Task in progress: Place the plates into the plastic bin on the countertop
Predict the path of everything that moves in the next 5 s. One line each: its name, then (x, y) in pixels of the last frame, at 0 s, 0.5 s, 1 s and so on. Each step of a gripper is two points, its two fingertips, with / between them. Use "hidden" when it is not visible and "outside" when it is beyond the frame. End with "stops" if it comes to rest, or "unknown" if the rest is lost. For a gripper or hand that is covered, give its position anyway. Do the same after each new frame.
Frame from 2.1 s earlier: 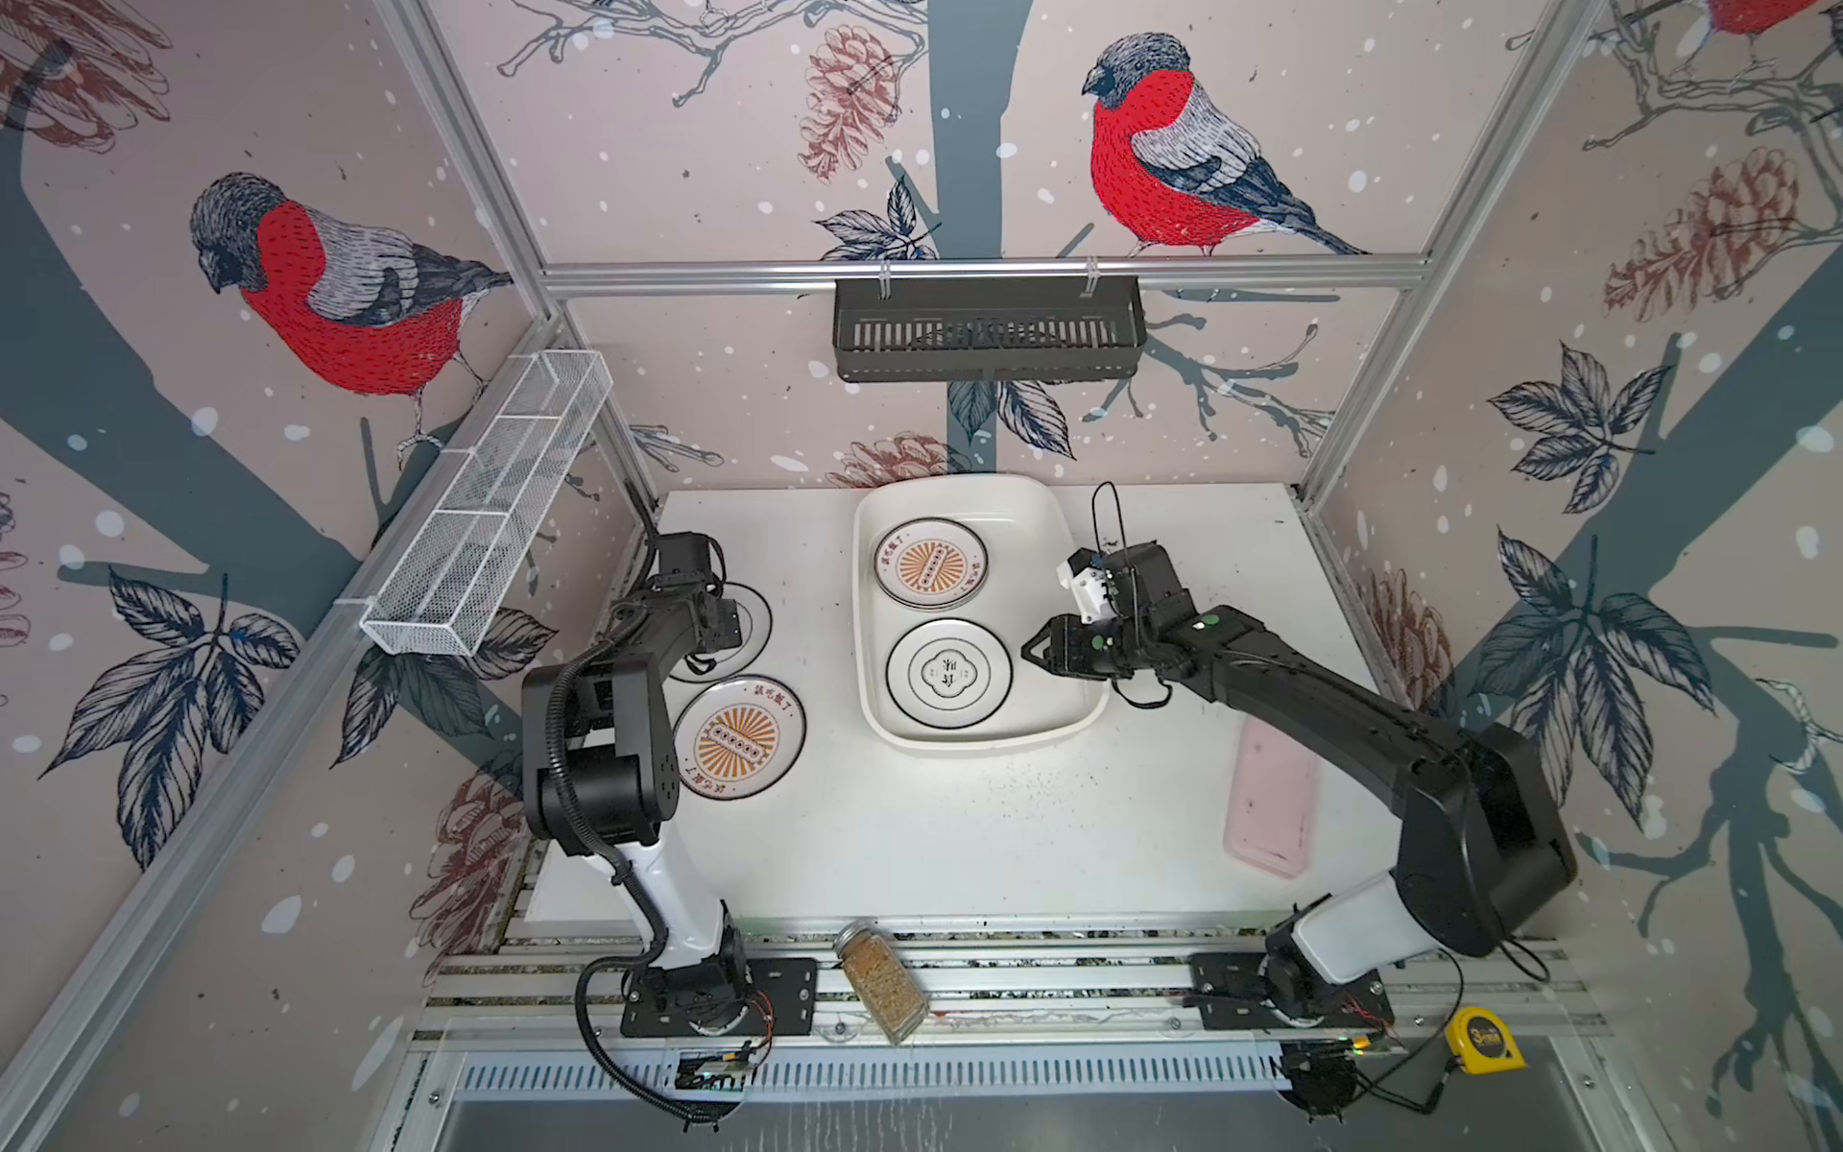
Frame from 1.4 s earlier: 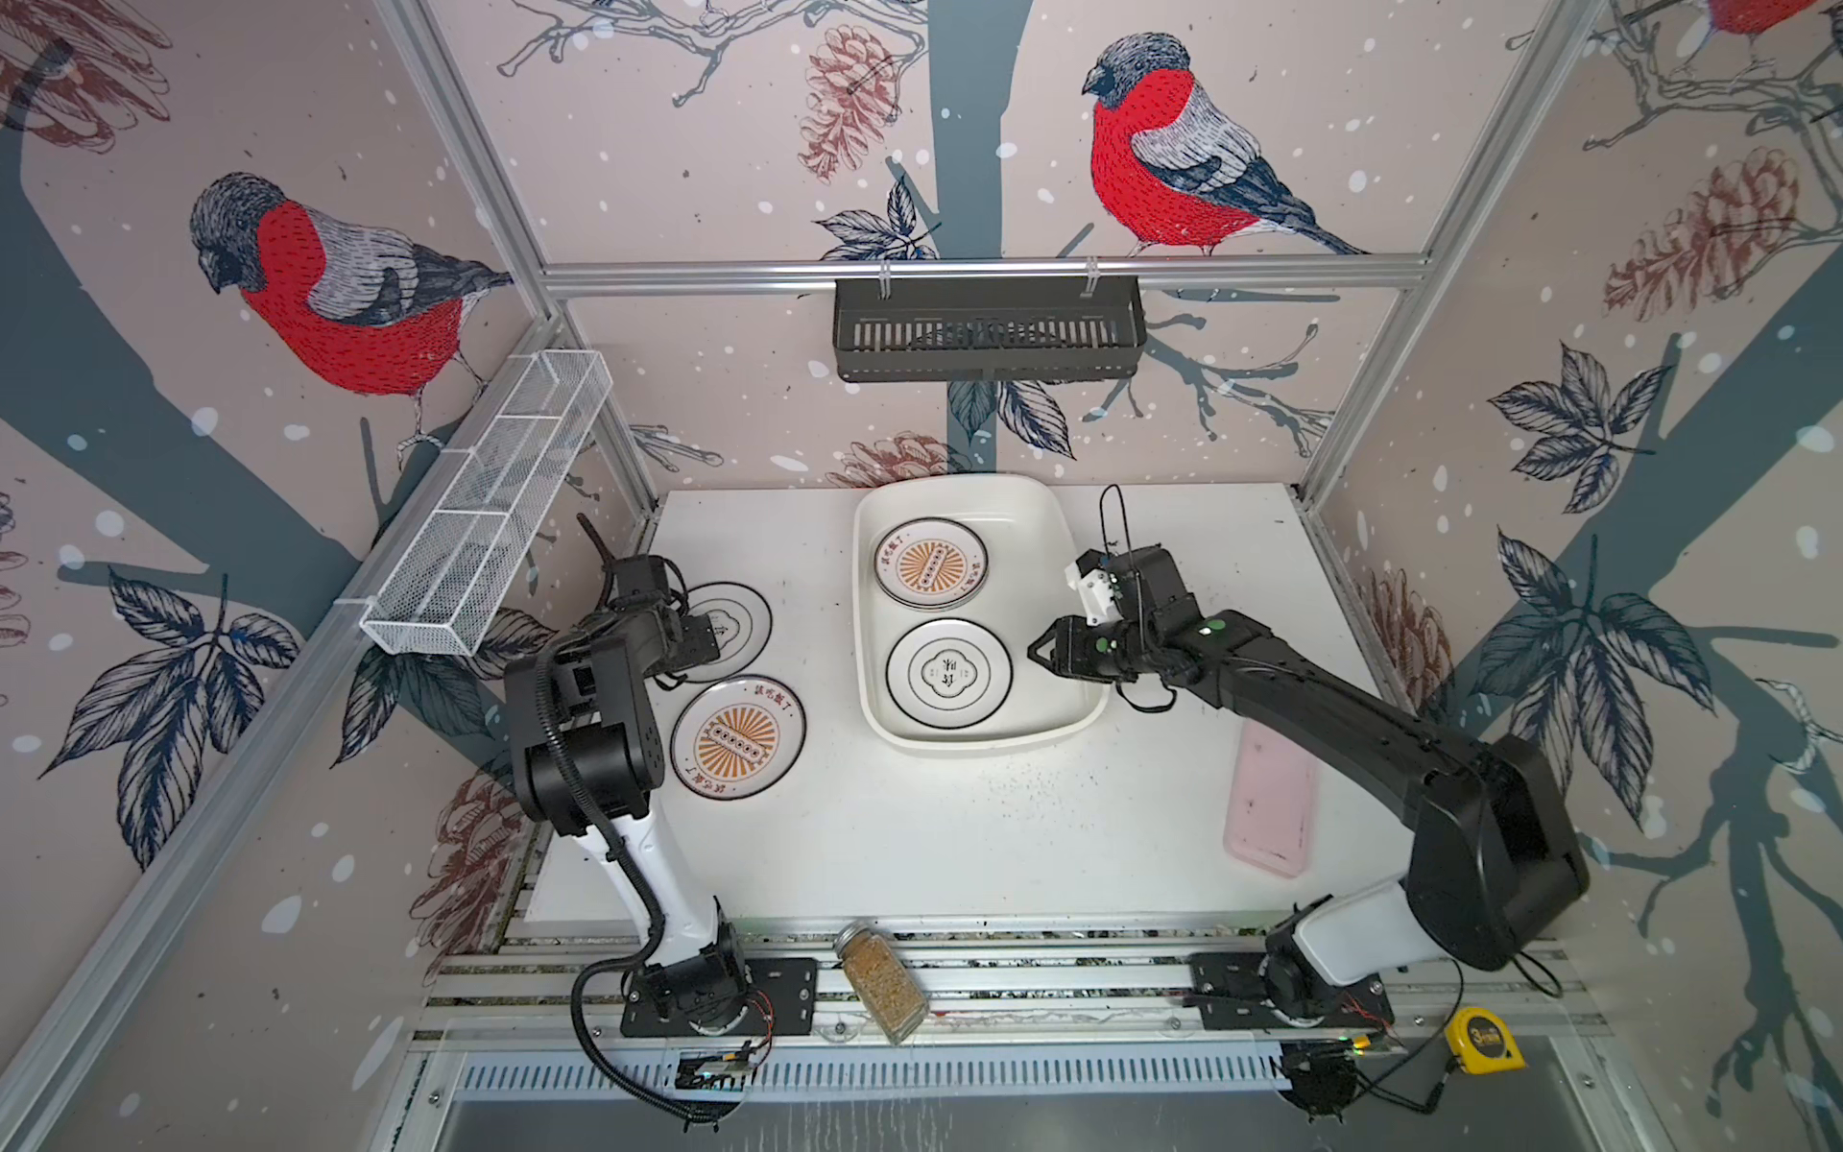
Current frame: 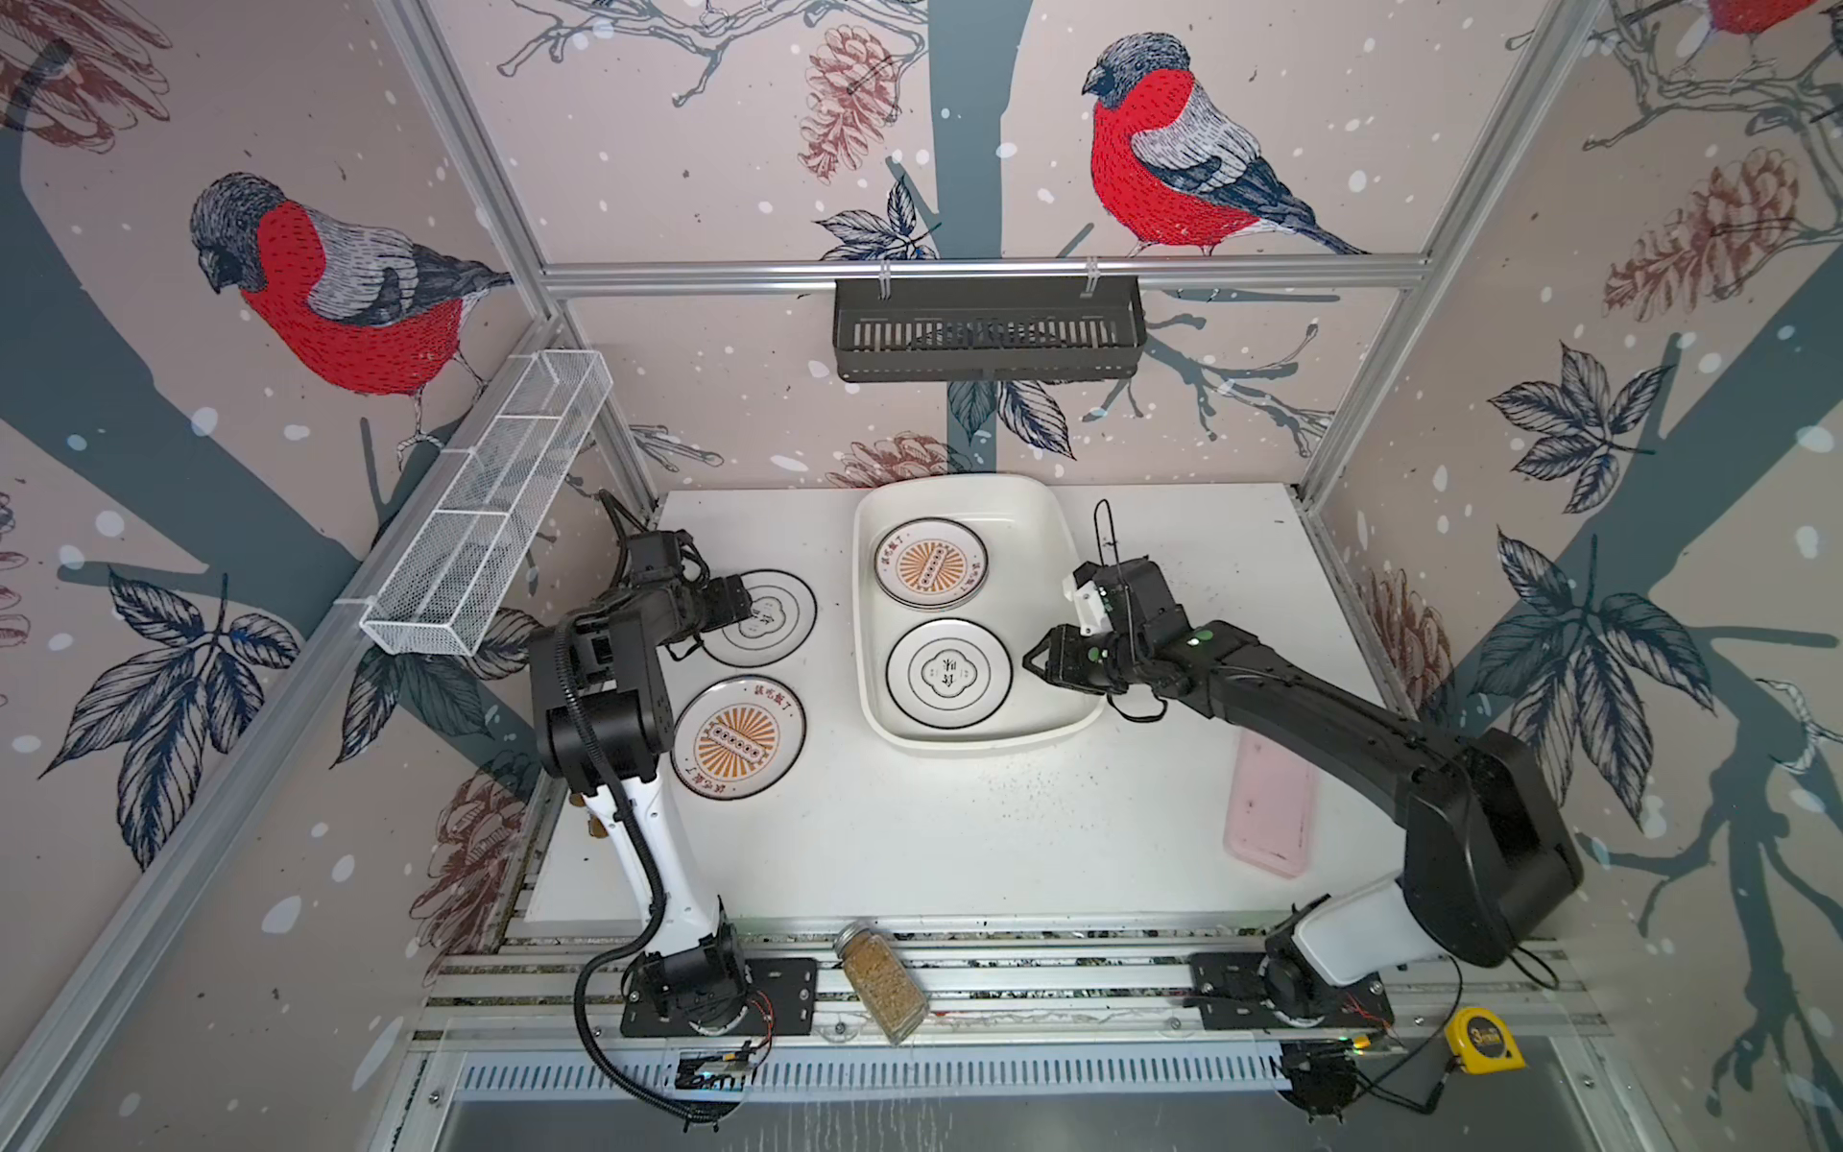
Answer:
white plate with black rim: (760, 616) (768, 616) (771, 616) (774, 616) (779, 616) (784, 616) (789, 616) (789, 611) (792, 600) (789, 580) (781, 549)
robot's left gripper: (704, 617)/(751, 600) (715, 613)/(755, 597) (720, 616)/(751, 602) (720, 622)/(743, 611) (726, 628)/(743, 619) (733, 629)/(744, 622) (740, 628)/(743, 625) (735, 613)/(738, 611) (738, 595)/(741, 593) (735, 573)/(738, 572) (723, 546)/(728, 544)

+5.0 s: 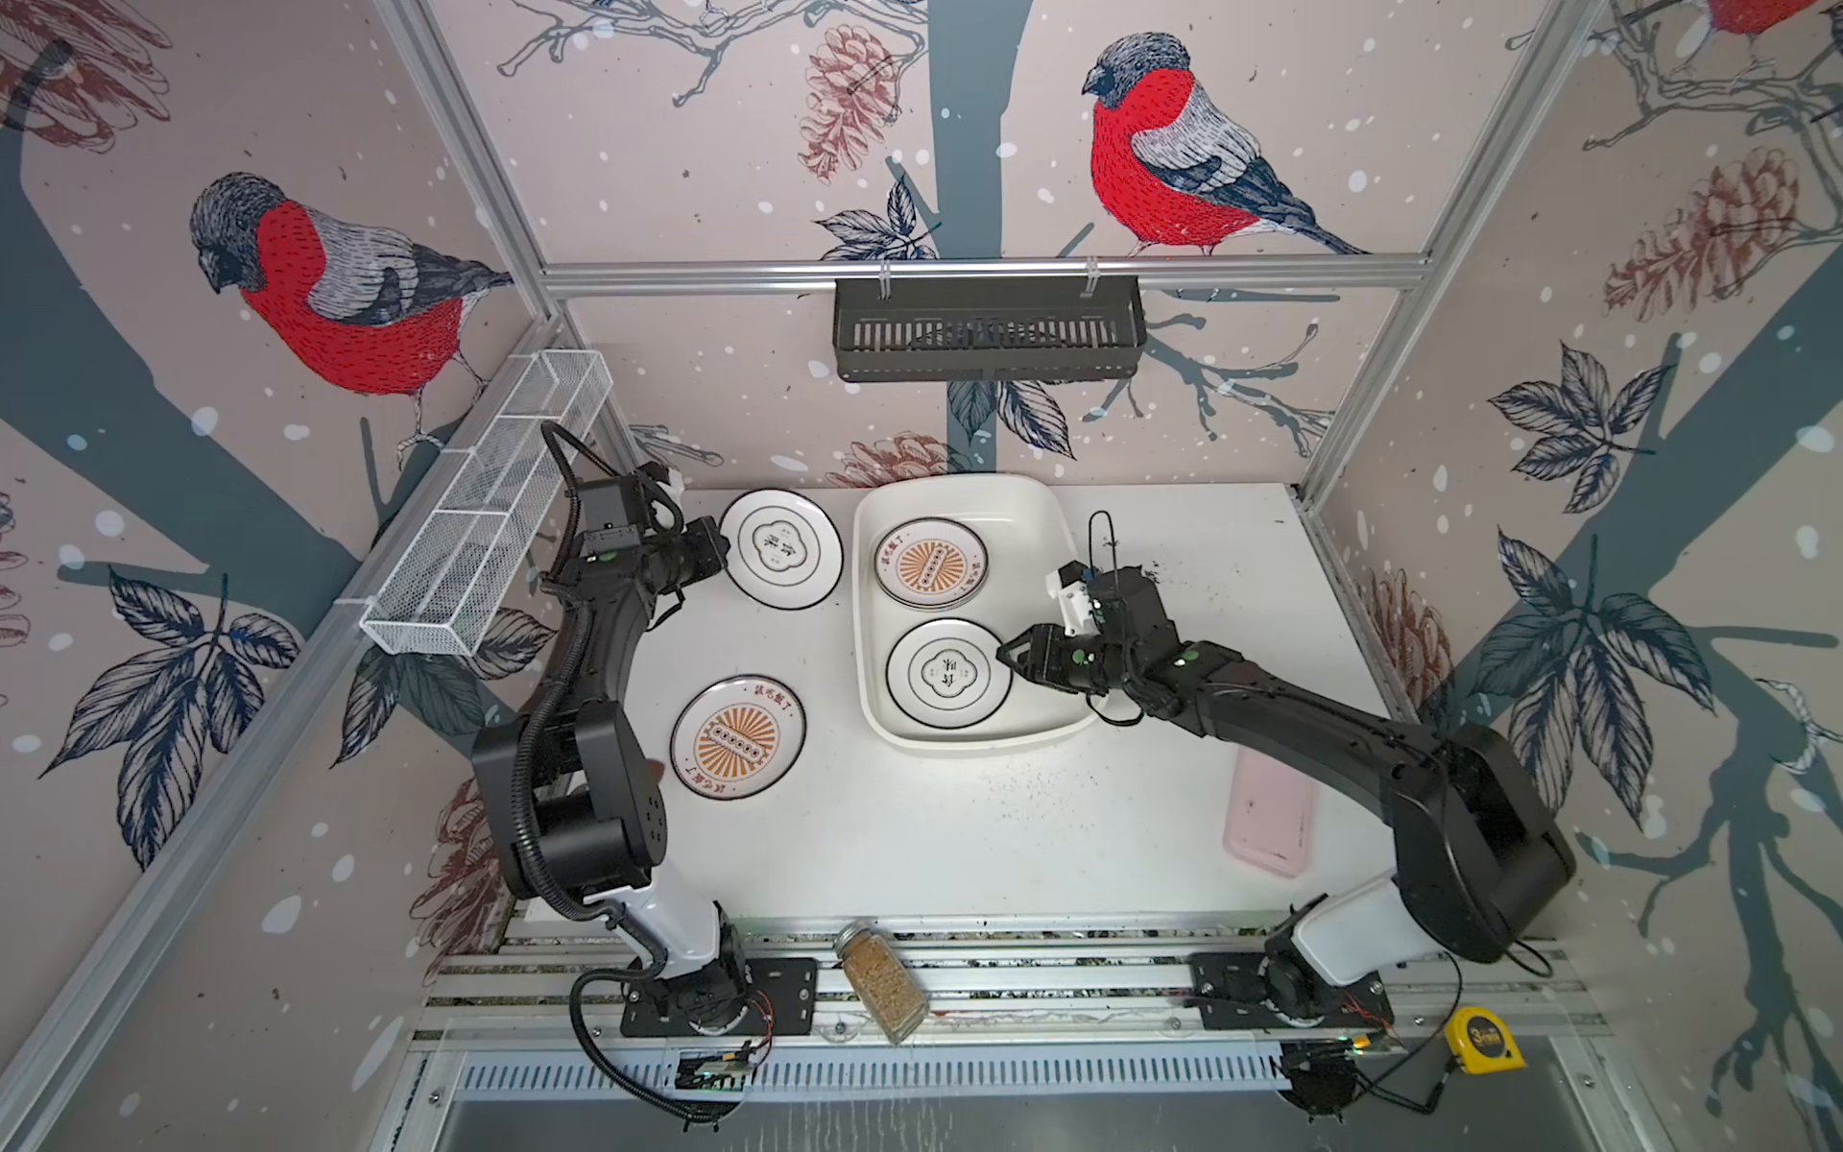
white plate with black rim: (780, 547) (841, 554) (901, 561) (962, 567) (991, 592) (1004, 605) (1012, 610) (1017, 608) (1021, 606) (1011, 615) (993, 632)
robot's left gripper: (724, 543)/(728, 541) (746, 514)/(750, 513) (827, 511)/(832, 510) (902, 540)/(906, 540) (933, 555)/(936, 555) (947, 567)/(950, 568) (956, 574)/(959, 575) (962, 577)/(964, 578) (924, 556)/(958, 566) (840, 527)/(889, 542) (823, 550)/(877, 572)
robot's right gripper: (998, 653)/(1017, 659) (999, 635)/(1017, 641) (1069, 613)/(1083, 619) (1115, 651)/(1132, 658) (1102, 657)/(1118, 662) (1072, 636)/(1086, 638) (1066, 626)/(1074, 626) (1071, 624)/(1072, 625) (1074, 613)/(1075, 613) (1059, 610)/(1061, 611) (1032, 625)/(1034, 626)

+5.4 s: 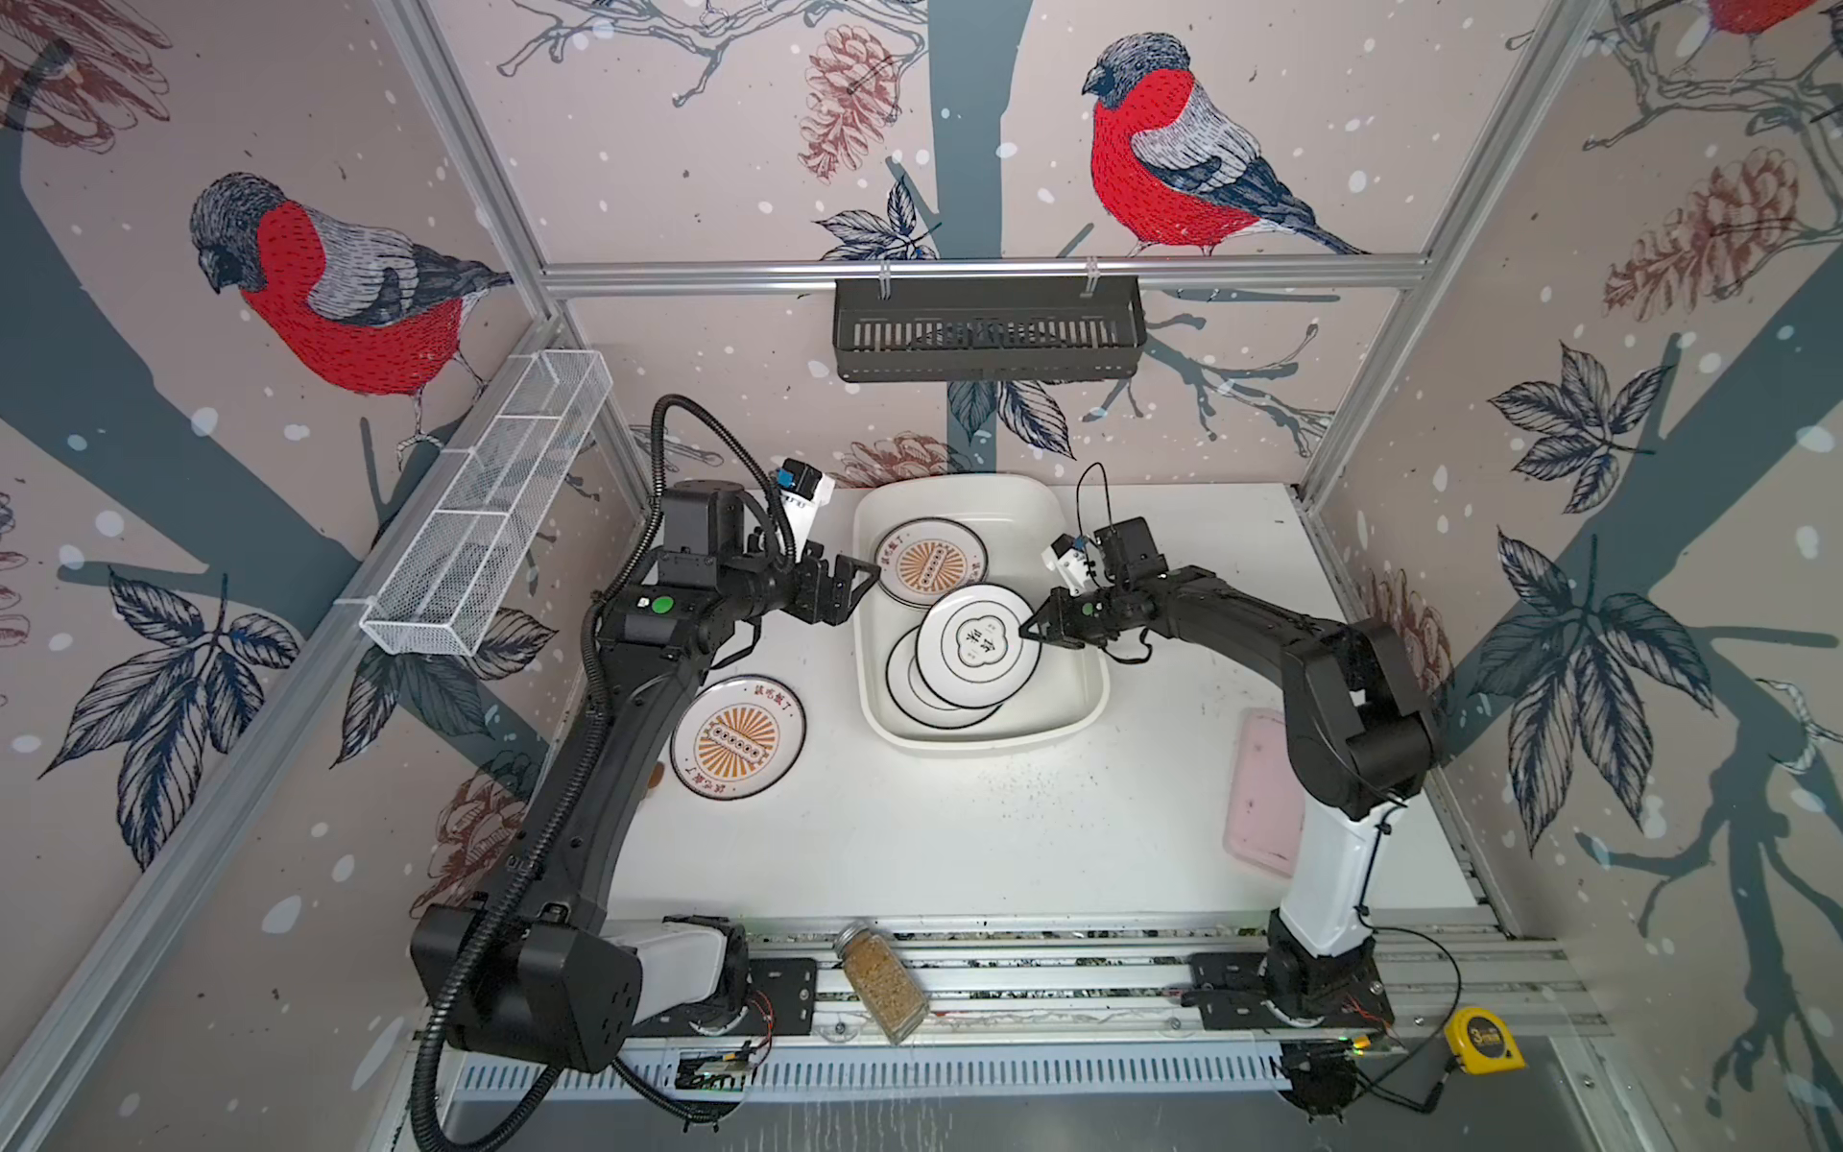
white plate with black rim: (979, 645) (971, 654) (962, 660) (959, 662) stops
robot's left gripper: (824, 549)/(877, 571) (828, 551)/(880, 575) (834, 551)/(885, 576) (834, 549)/(885, 574) (835, 550)/(886, 575) (835, 550)/(886, 575) (831, 550)/(884, 579) (790, 608)/(843, 648) (727, 707)/(766, 765) (686, 739)/(714, 800) (685, 743)/(709, 803)

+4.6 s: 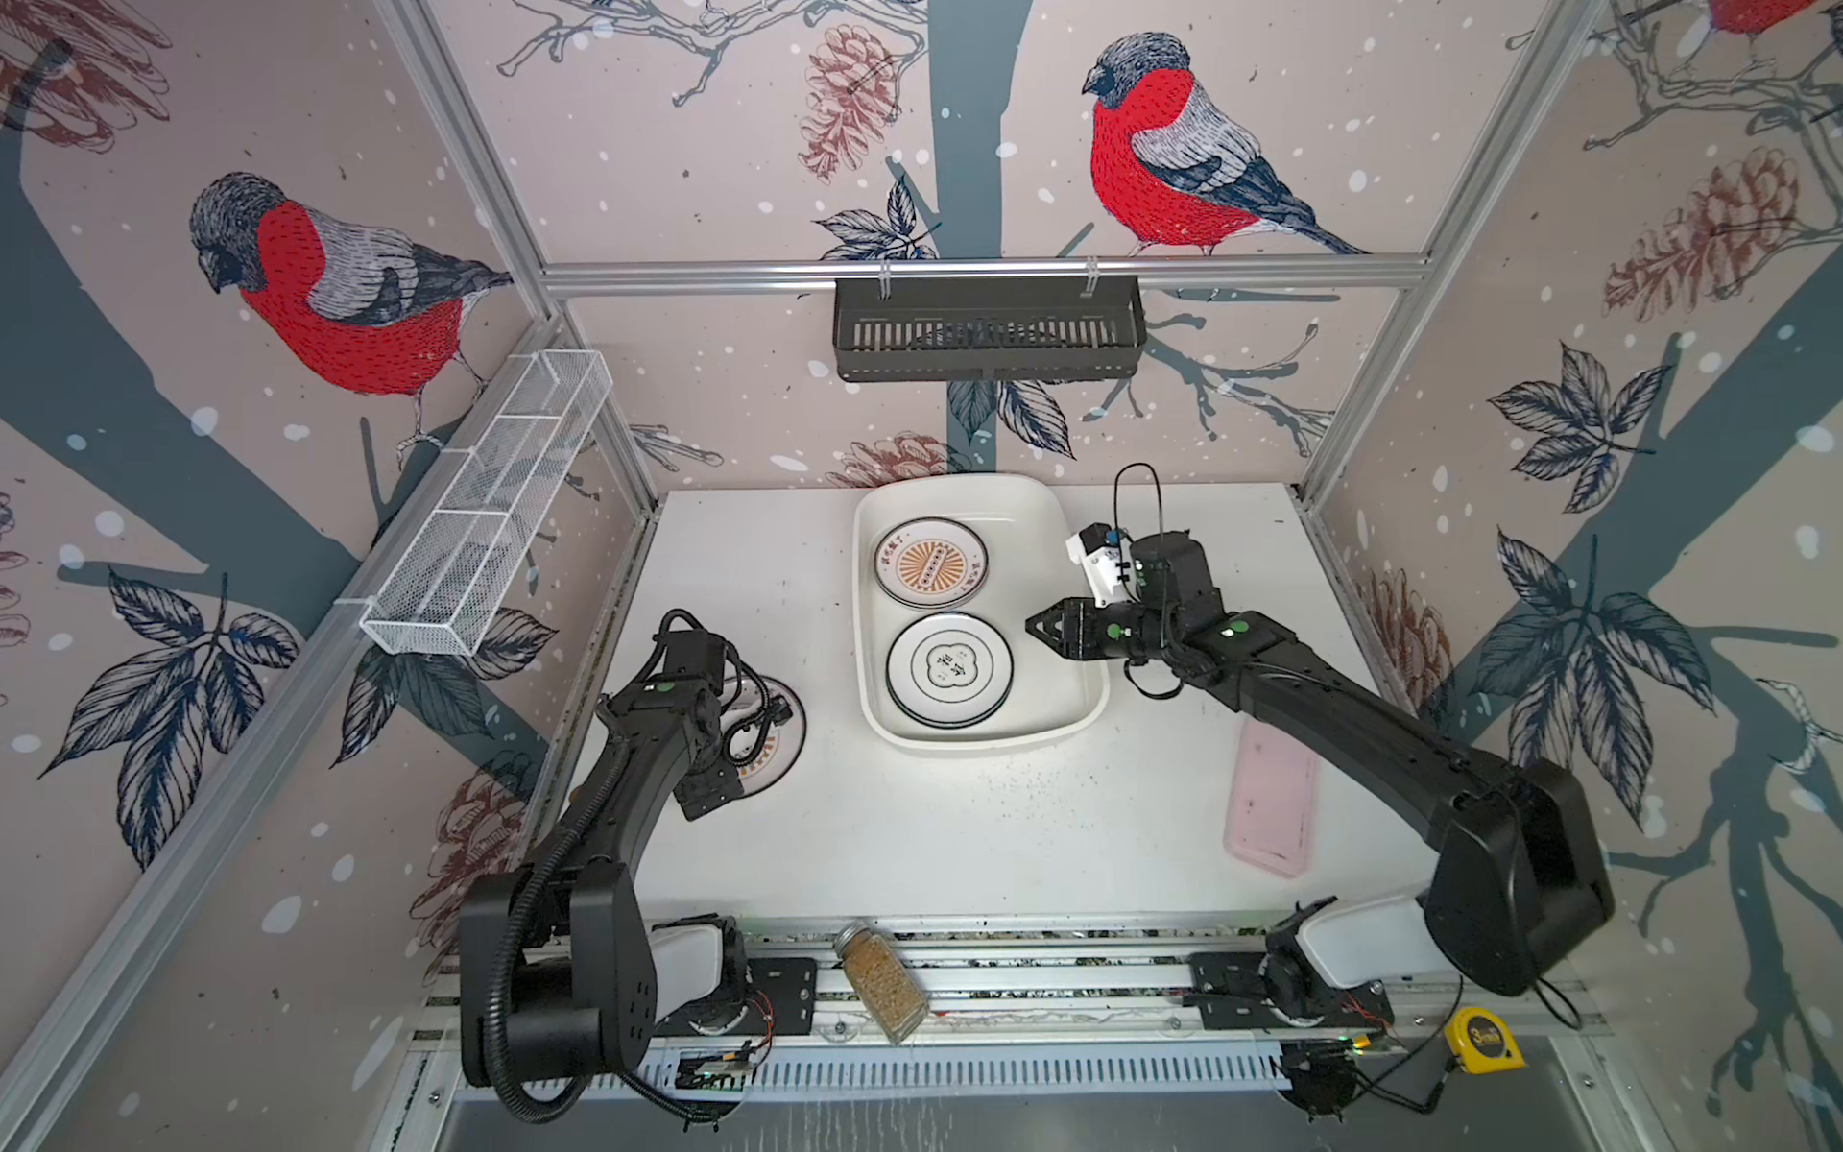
orange sunburst plate: (737, 737) (743, 727) (750, 701) (761, 666) (766, 655) stops
robot's left gripper: (681, 739)/(708, 800) (687, 739)/(711, 798) (693, 710)/(722, 766) (698, 678)/(733, 728) (698, 655)/(737, 701) (701, 611)/(758, 636) (721, 628)/(777, 624) (702, 664)/(755, 641) (683, 683)/(726, 656) (697, 687)/(728, 664) (712, 677)/(736, 658)

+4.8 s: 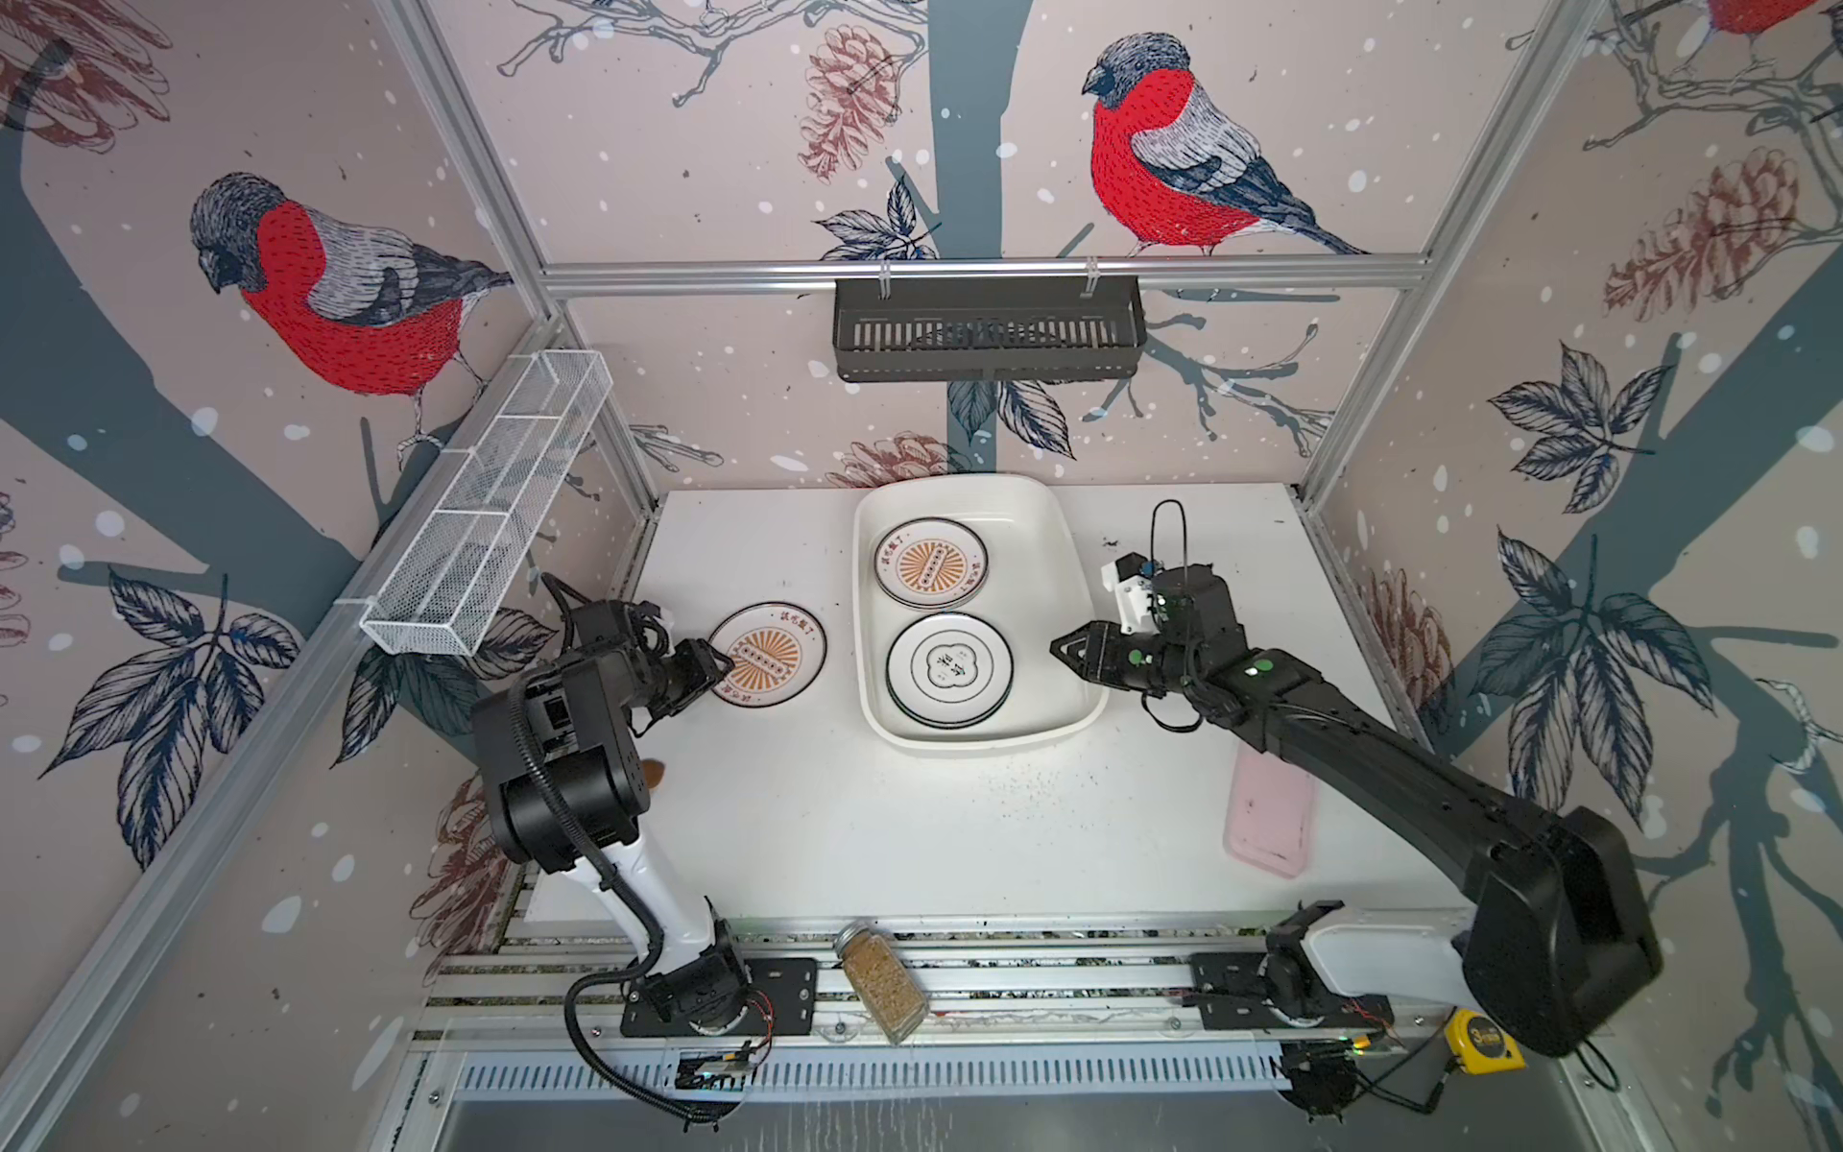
orange sunburst plate: (766, 654) (775, 651) (783, 648) (789, 648) (792, 642) (780, 634) (783, 615) (776, 590) (810, 585) (876, 587) (927, 597)
robot's left gripper: (706, 683)/(732, 664) (721, 668)/(741, 651) (728, 662)/(744, 649) (736, 666)/(744, 658) (739, 657)/(741, 655) (727, 646)/(729, 643) (728, 634)/(730, 631) (721, 610)/(722, 607) (756, 604)/(757, 602) (822, 594)/(824, 592) (868, 590)/(869, 589)
robot's right gripper: (1052, 647)/(1066, 650) (1046, 651)/(1060, 655) (1041, 654)/(1054, 658) (1040, 657)/(1053, 660) (1039, 655)/(1051, 659) (1038, 655)/(1051, 659) (1033, 648)/(1046, 652) (1026, 641)/(1039, 645) (1016, 633)/(1031, 636) stops

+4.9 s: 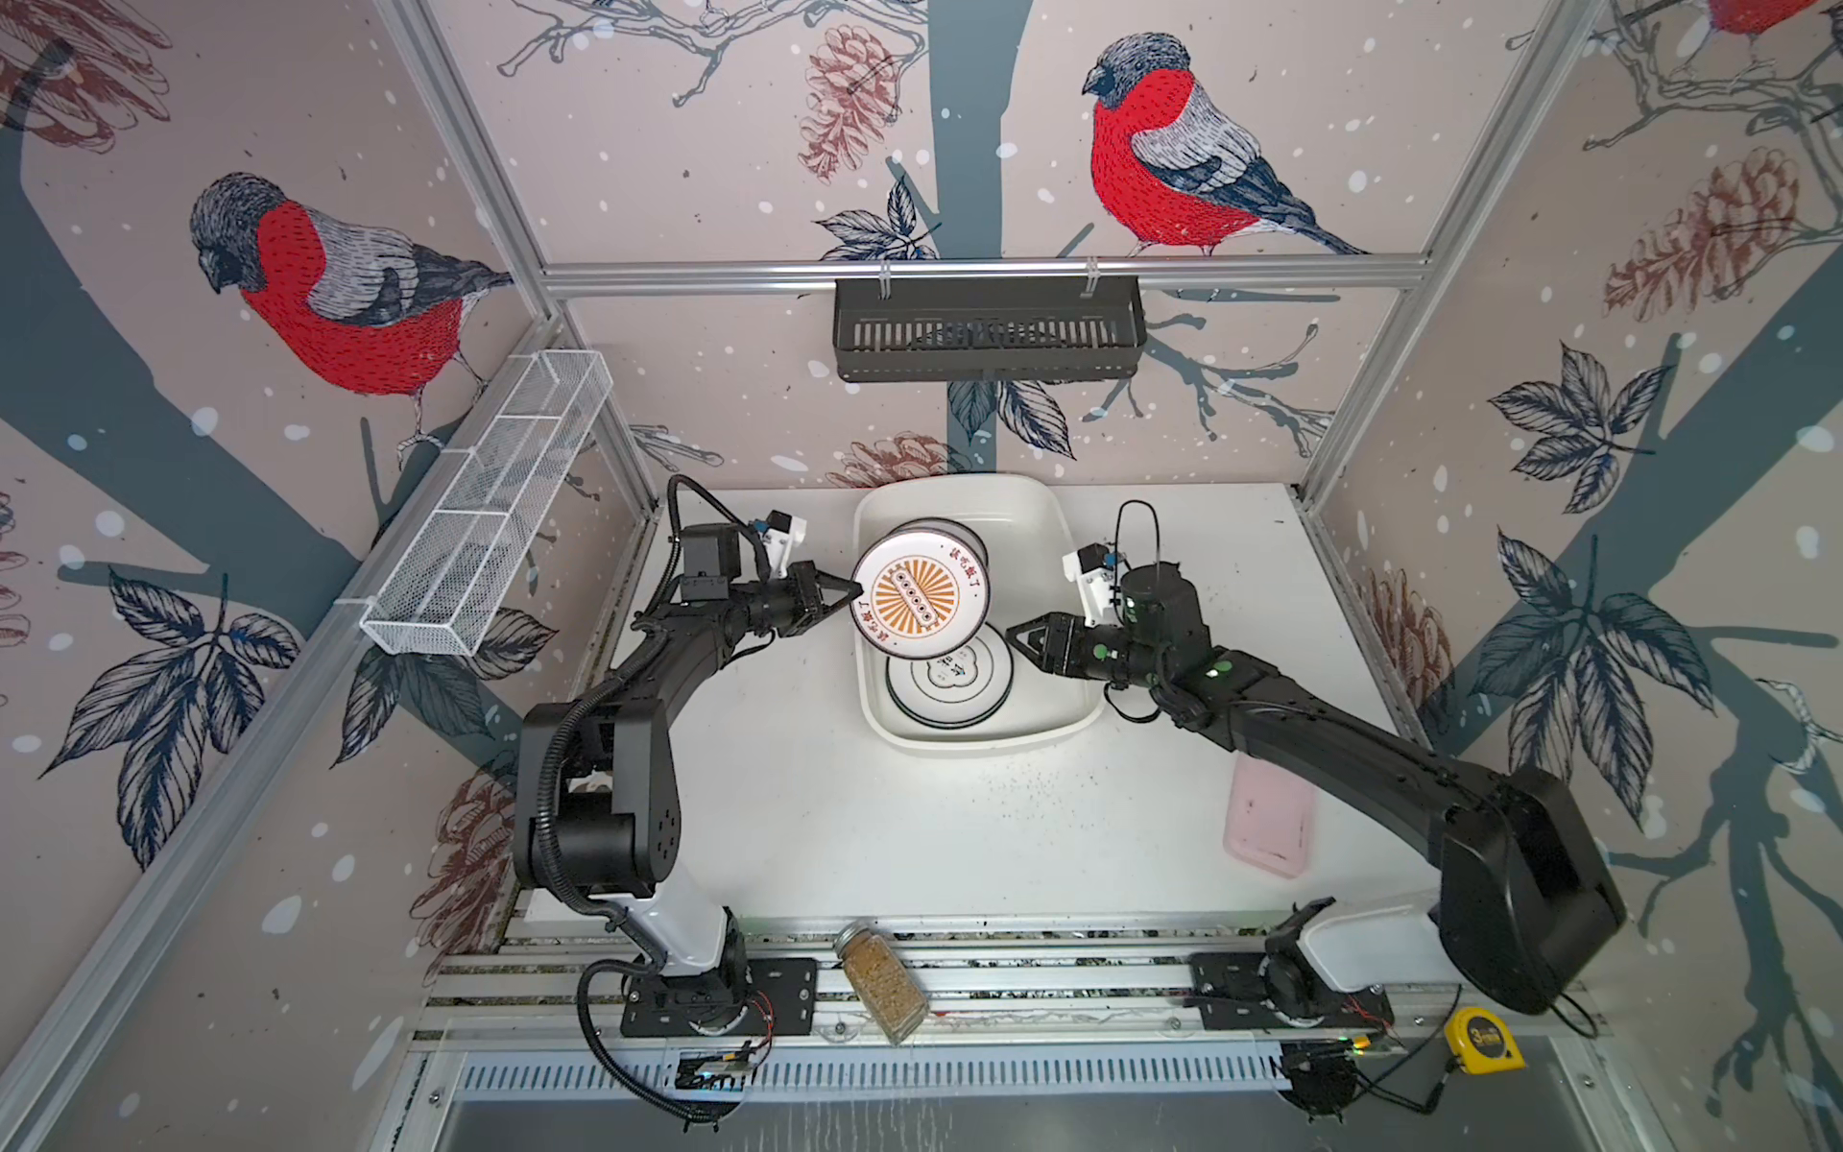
orange sunburst plate: (919, 593) (950, 608) (965, 613) (971, 616) (978, 615) (1000, 606) (991, 623) (969, 644) (959, 658) stops
robot's left gripper: (859, 590)/(861, 588) (889, 595)/(891, 594) (906, 595)/(908, 594) (911, 596)/(913, 596) (908, 597)/(919, 595) (846, 554)/(876, 560) (794, 547)/(842, 567) (795, 569)/(842, 588) stops
robot's right gripper: (1008, 635)/(1027, 638) (1007, 626)/(1024, 629) (1020, 623)/(1030, 626) (1027, 623)/(1030, 624) (1033, 620)/(1034, 621) (1063, 607)/(1065, 608) (1042, 619)/(1044, 620) (1017, 636)/(1019, 637) (1007, 650)/(1009, 651) stops

